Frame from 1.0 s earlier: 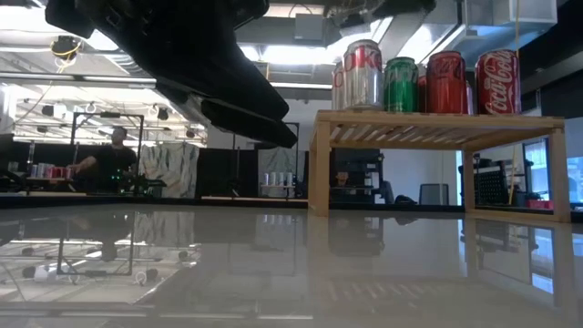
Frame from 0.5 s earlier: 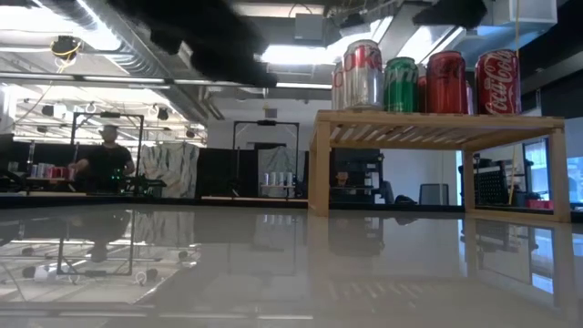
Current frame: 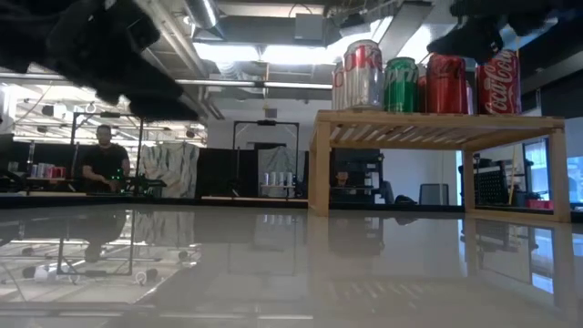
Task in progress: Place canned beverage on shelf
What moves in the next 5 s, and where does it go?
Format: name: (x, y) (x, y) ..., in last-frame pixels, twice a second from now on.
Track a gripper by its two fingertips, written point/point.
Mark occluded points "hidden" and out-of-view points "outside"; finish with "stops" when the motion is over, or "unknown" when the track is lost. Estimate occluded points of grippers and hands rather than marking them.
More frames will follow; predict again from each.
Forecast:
robot's left gripper: (203, 113)/(188, 89) (171, 123)/(152, 100) (174, 115)/(157, 91) (166, 115)/(152, 93) (158, 89)/(137, 63) (160, 91)/(141, 67) stops
robot's right gripper: (448, 10)/(428, 46) (480, 70)/(461, 83) (488, 103)/(484, 105) (494, 78)/(490, 81) stops

